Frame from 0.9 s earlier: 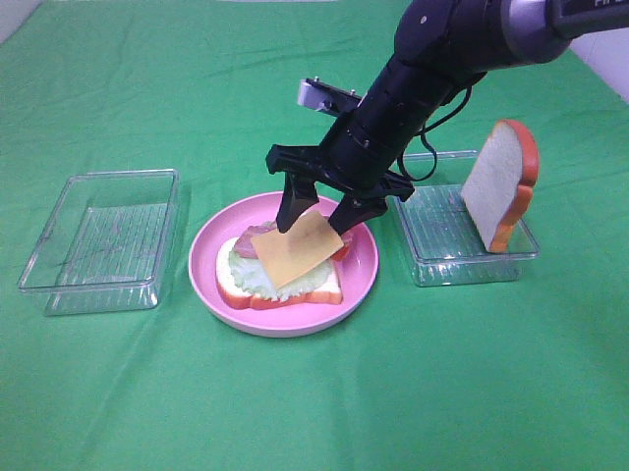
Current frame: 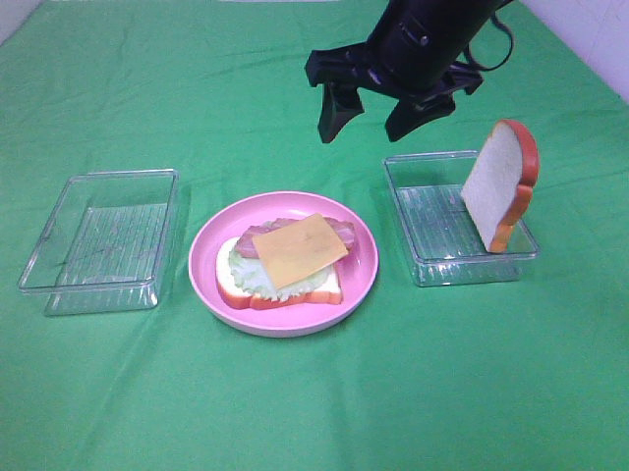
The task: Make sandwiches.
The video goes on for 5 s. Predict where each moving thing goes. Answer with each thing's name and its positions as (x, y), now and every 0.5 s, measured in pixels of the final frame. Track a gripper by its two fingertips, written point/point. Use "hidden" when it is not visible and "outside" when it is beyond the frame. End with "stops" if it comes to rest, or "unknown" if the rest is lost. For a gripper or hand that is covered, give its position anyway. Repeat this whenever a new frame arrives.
white bread slice with brown crust: (500, 184) (500, 184) (500, 184) (500, 185) (491, 186) (481, 180) (403, 125) (346, 155) (290, 185) (258, 236) (270, 247)
black robot gripper: (325, 142)/(391, 140) (405, 114)/(479, 104) (478, 117)/(553, 111) (476, 151)/(544, 148) (491, 165)/(521, 162) (490, 158)/(513, 155) (428, 100)/(452, 103) (377, 135)/(398, 145) (327, 171)/(343, 188) (292, 217)/(311, 236) (289, 207)/(325, 245)

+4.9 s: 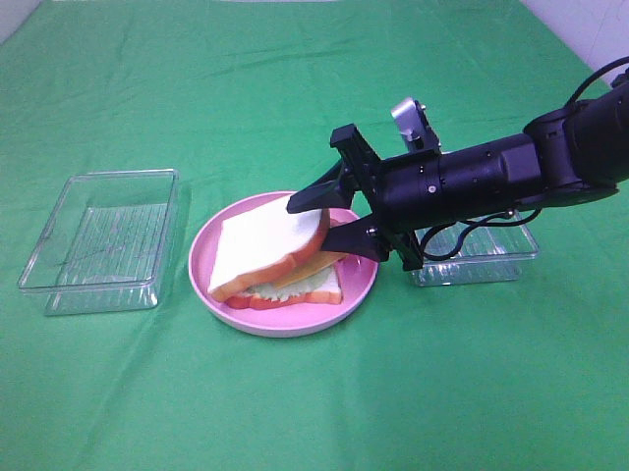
white bread slice with brown crust: (268, 246) (282, 252) stops
black robot gripper: (287, 209)/(320, 247) (305, 196)/(357, 230) (300, 189)/(354, 221) (412, 212)/(483, 214) outside outside outside outside outside outside outside

